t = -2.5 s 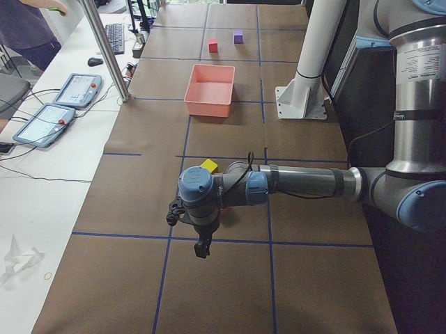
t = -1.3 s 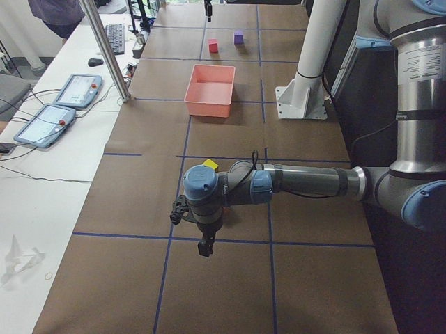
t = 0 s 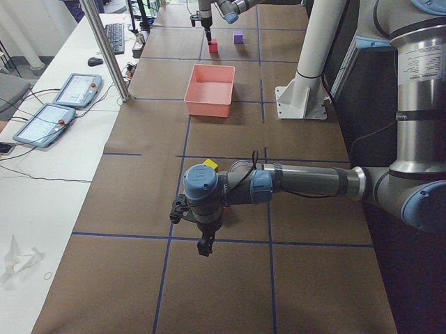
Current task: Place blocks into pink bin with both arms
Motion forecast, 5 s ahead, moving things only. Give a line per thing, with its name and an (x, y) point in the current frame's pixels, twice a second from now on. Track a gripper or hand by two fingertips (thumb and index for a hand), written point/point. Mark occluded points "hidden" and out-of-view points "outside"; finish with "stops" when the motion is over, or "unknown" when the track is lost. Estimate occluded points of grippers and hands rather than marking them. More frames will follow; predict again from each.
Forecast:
red block: (213, 46) (213, 46) (209, 49) (204, 51) (199, 54) (205, 78) (220, 86) (224, 88) stops
hand on the left: outside outside outside outside (16, 3)/(15, 7) (17, 7)/(21, 13) outside outside (19, 81)/(22, 86) (13, 83)/(16, 88) (6, 86)/(8, 90)
robot's left gripper: (209, 251)/(218, 226) (209, 250)/(218, 226) (210, 249)/(219, 224) (211, 249)/(220, 224) (211, 249)/(220, 224) (210, 248)/(220, 223) (192, 230)/(205, 209) (182, 199)/(196, 181) (194, 177)/(208, 162) (202, 174)/(214, 160) (207, 175)/(219, 162)
robot's right gripper: (210, 45)/(208, 37) (215, 49)/(212, 41) (214, 50)/(212, 45) (204, 51)/(204, 46) (200, 58)/(202, 54) (204, 69)/(207, 62) (203, 62)/(207, 53) (198, 39)/(199, 31) (201, 17)/(199, 10) (210, 1)/outside outside

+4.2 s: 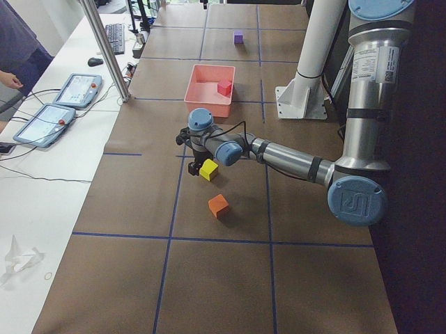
yellow block: (209, 169) (209, 169) (209, 170) (210, 170) (208, 162) (199, 138) (200, 122) (206, 111) (213, 101) stops
hand on the left: (19, 81)/(22, 86) (10, 85)/(11, 89) (6, 86)/(7, 90) (6, 87)/(8, 91) (7, 86)/(10, 90) (7, 87)/(9, 90) (6, 87)/(9, 90) (7, 87)/(9, 90) (7, 87)/(9, 90) (5, 87)/(7, 90) (2, 88)/(4, 90)
robot's left gripper: (197, 175)/(210, 160) (205, 174)/(217, 160) (206, 175)/(218, 162) (205, 177)/(216, 165) (208, 172)/(215, 163) (199, 149)/(205, 140) (199, 105)/(202, 97) (215, 85)/(217, 74) (217, 85)/(219, 73) stops
robot's right gripper: (205, 9)/(201, 3) outside outside outside outside outside (219, 2)/outside (220, 1)/outside (227, 3)/outside (234, 18)/(232, 12) (237, 30)/(236, 24)

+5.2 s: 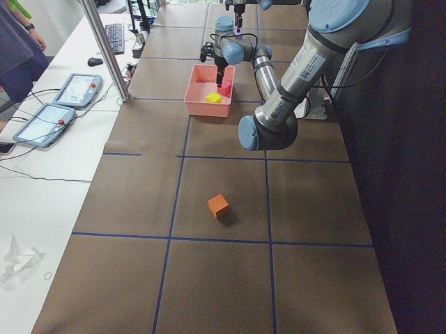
purple block: (238, 37) (238, 37) (238, 37) hidden hidden hidden hidden hidden hidden hidden (217, 79)
hand on the left: (1, 88)/(3, 90) (6, 86)/(8, 89) (10, 84)/(14, 88) (9, 84)/(13, 88) (6, 85)/(9, 89) (2, 86)/(4, 90) outside outside outside outside (18, 58)/(20, 62)
hand on the right: (40, 45)/(43, 51) (39, 43)/(42, 49) (37, 41)/(40, 47) (38, 42)/(41, 47) (40, 43)/(43, 49) (41, 45)/(45, 51) (26, 31)/(29, 36) (10, 15)/(13, 22) (4, 31)/(8, 37) (17, 32)/(21, 37) (42, 22)/(45, 26)
robot's left gripper: (219, 87)/(222, 75) (220, 88)/(223, 75) (220, 88)/(223, 75) (220, 87)/(223, 75) (220, 91)/(224, 79) (216, 102)/(223, 90) (204, 113)/(214, 101) (203, 116)/(213, 104) (206, 121)/(216, 109) (210, 139)/(220, 126) (211, 166)/(225, 154)
robot's right gripper: (238, 32)/(237, 26) (240, 35)/(238, 29) (240, 39)/(237, 32) (240, 40)/(238, 36) (235, 40)/(233, 37) (220, 44)/(219, 40) (210, 58)/(211, 52) (202, 71)/(206, 63) (203, 68)/(207, 60) (202, 50)/(203, 42) (208, 23)/(205, 16)

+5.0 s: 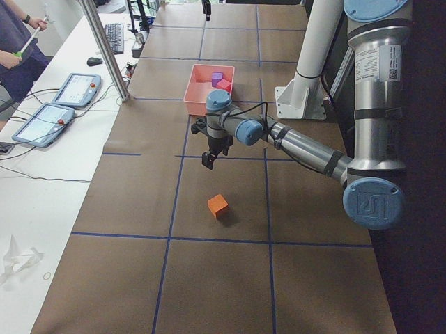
orange block: (218, 206) (218, 206) (218, 206) (218, 206) (218, 206) (218, 206) (217, 204) (211, 191) (192, 151) (192, 118) (204, 89)
hand on the left: (18, 58)/(20, 62) (13, 70)/(16, 74) (10, 78)/(12, 82) (9, 79)/(12, 84) (9, 80)/(11, 85) stops
hand on the right: (43, 22)/(47, 26) (47, 25)/(50, 29) (50, 27)/(53, 31) stops
robot's left gripper: (211, 168)/(225, 155) (207, 193)/(224, 182) (208, 204)/(225, 194) (209, 209)/(226, 199) (209, 212)/(226, 201) (205, 212)/(220, 200) (210, 209)/(220, 200) (203, 199)/(213, 190) (183, 160)/(192, 150) (180, 115)/(186, 106) (201, 89)/(203, 81)
robot's right gripper: (209, 21)/(206, 15) (217, 6)/outside (221, 2)/outside (222, 2)/outside (222, 2)/outside (222, 2)/outside (222, 2)/outside (222, 2)/outside (224, 1)/outside outside outside

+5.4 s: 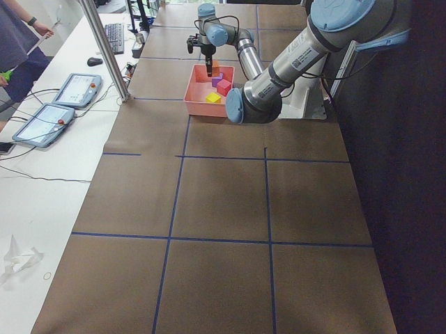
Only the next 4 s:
orange block: (213, 68) (212, 74) (210, 80) (208, 85) stops
hand on the left: (6, 80)/(8, 84) (6, 80)/(8, 85) (6, 80)/(8, 85) (6, 81)/(8, 86) (5, 81)/(7, 86) (3, 82)/(5, 86) (7, 77)/(9, 81) (20, 61)/(22, 66) (32, 45)/(34, 50)
hand on the right: (50, 30)/(53, 34) (50, 30)/(53, 34) (50, 30)/(52, 34) (49, 30)/(52, 34) (50, 30)/(53, 34) (50, 30)/(53, 34) (45, 25)/(47, 30) (36, 17)/(37, 24) (28, 9)/(27, 17)
robot's left gripper: (210, 77)/(210, 71) (215, 74)/(214, 66) (212, 79)/(213, 68) (200, 99)/(205, 88) (174, 132)/(185, 120) (169, 180)/(183, 163) (196, 225)/(206, 203) (211, 244)/(218, 221) (211, 245)/(219, 222)

